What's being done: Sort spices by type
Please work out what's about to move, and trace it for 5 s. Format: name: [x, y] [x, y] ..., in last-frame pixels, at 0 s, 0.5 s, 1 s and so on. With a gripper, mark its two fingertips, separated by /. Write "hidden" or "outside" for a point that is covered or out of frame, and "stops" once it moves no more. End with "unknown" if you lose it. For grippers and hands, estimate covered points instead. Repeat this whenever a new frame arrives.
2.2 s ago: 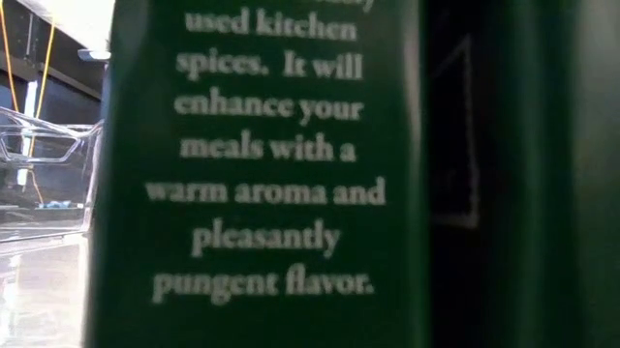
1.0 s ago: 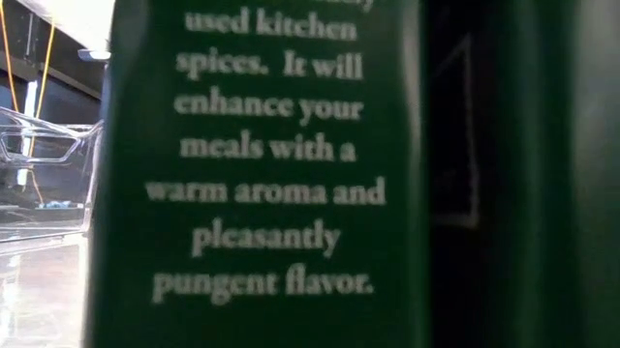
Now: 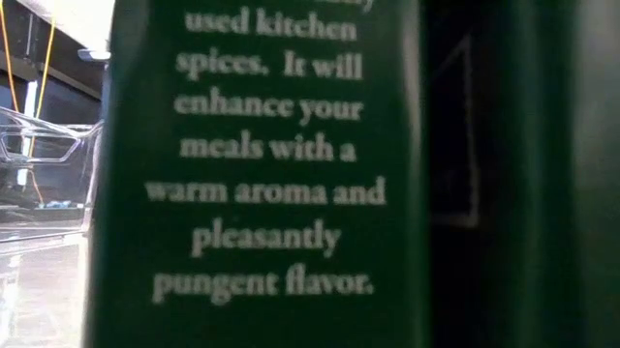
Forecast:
robot's left gripper: [234, 9]/[234, 9] [234, 9]/[234, 9] [234, 10]/[234, 10] [234, 10]/[234, 10] [234, 10]/[234, 10] [234, 10]/[234, 10] [234, 10]/[234, 10] [229, 6]/[229, 6] outside [178, 4]/[178, 4] [175, 7]/[175, 7]
robot's right gripper: outside outside outside outside outside outside outside [484, 76]/[484, 76] [314, 99]/[327, 112] [288, 140]/[328, 148] [281, 191]/[324, 195]

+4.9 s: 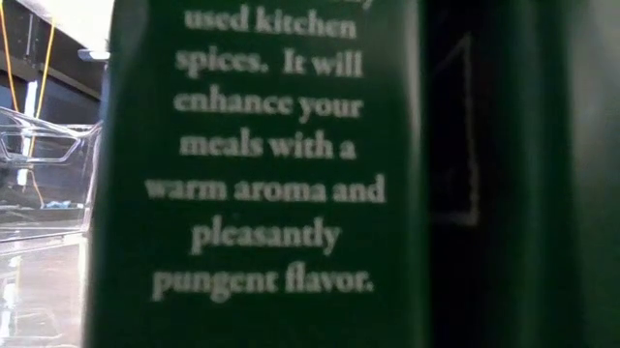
green black pepper tin: [523, 164] [523, 164] [523, 164] [523, 164] [523, 164] [523, 164] [523, 164] [523, 164] [523, 164] [515, 170] [495, 185]
robot's left gripper: [175, 7]/[175, 7] [176, 7]/[176, 6] [177, 6]/[177, 6] outside [211, 8]/[211, 8] [212, 11]/[212, 11] [212, 11]/[212, 11] [214, 5]/[214, 5] outside outside outside
robot's right gripper: [279, 188]/[322, 192] [285, 192]/[315, 194] [401, 121]/[414, 121] [597, 52]/[618, 56] outside outside [611, 82]/outside outside outside outside [539, 161]/[539, 161]

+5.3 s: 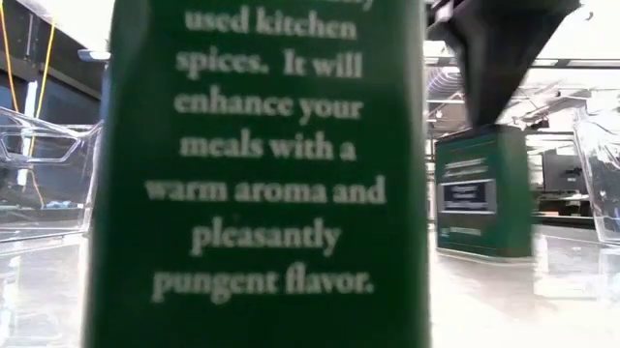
green black pepper tin: [482, 193] [444, 196] [444, 196] [444, 196] [449, 196] [491, 95] hidden hidden hidden [613, 117] [615, 146]
robot's right gripper: [466, 163]/[466, 163] [414, 93]/[414, 93] [419, 89]/[434, 92] [397, 153]/[436, 156] [405, 198]/[446, 200] [448, 139]/[462, 141] outside outside [616, 130]/outside [588, 133]/outside [583, 90]/[614, 95]

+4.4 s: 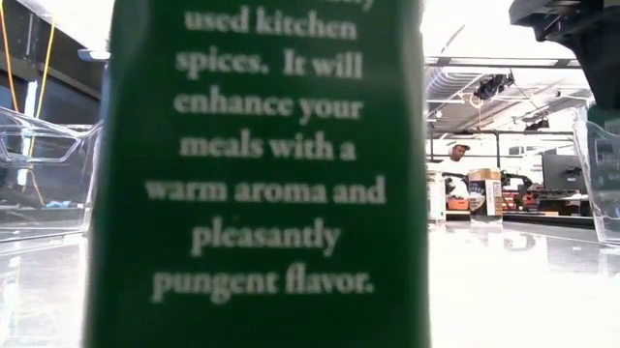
green black pepper tin: [612, 111] [615, 140] [617, 168] [618, 191] stops
robot's right gripper: [591, 133]/outside [579, 118]/[615, 119] outside outside outside outside [544, 68]/[544, 68] outside outside outside outside

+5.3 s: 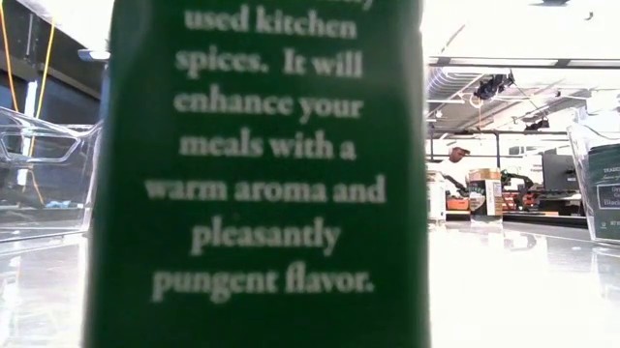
green black pepper tin: [262, 164] [262, 164] [262, 164] [373, 159] [363, 246] [341, 280] [478, 272] [531, 258] [407, 227] stops
Everything but the Bagel seasoning jar: hidden hidden hidden hidden [346, 152] [324, 152] [307, 152] stops
robot's left gripper: outside outside outside outside outside outside outside outside outside outside [354, 40]/[354, 40]
robot's right gripper: outside outside outside [399, 35]/[399, 35] outside [413, 139]/[413, 139] outside [518, 243]/[518, 243] [397, 201]/[397, 201] [450, 113]/[450, 113] [451, 87]/[451, 87]

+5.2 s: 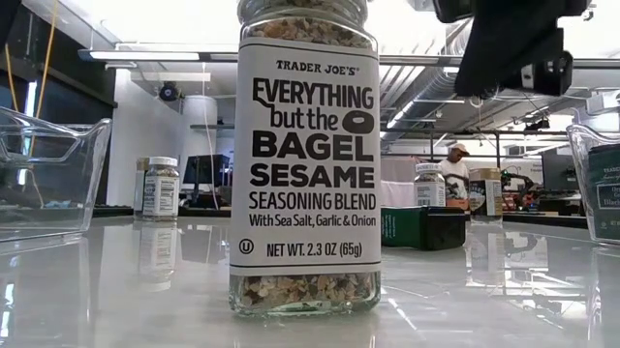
green black pepper tin: [407, 227] [407, 227] [407, 227] [407, 227] [407, 227] [405, 225] [395, 213] [374, 201] [366, 198] [361, 196] [361, 196]
robot's left gripper: [365, 102]/[365, 102] [367, 187]/[367, 187] [359, 191]/[359, 191] [358, 196]/[358, 196] [361, 199]/[361, 199] [354, 223]/[354, 223] [352, 227]/[352, 227] [340, 225]/[340, 225] [335, 228]/[335, 228] [355, 219]/[355, 219] [316, 164]/[316, 164]
robot's right gripper: [446, 116]/[446, 116] [454, 200]/[454, 200] [454, 223]/[454, 223] [449, 247]/[449, 247] [449, 247]/[449, 247] [446, 253]/[446, 253] [432, 239]/[432, 239] [413, 198]/[413, 198] [399, 174]/[399, 174] [377, 156]/[377, 156] [391, 109]/[391, 109]

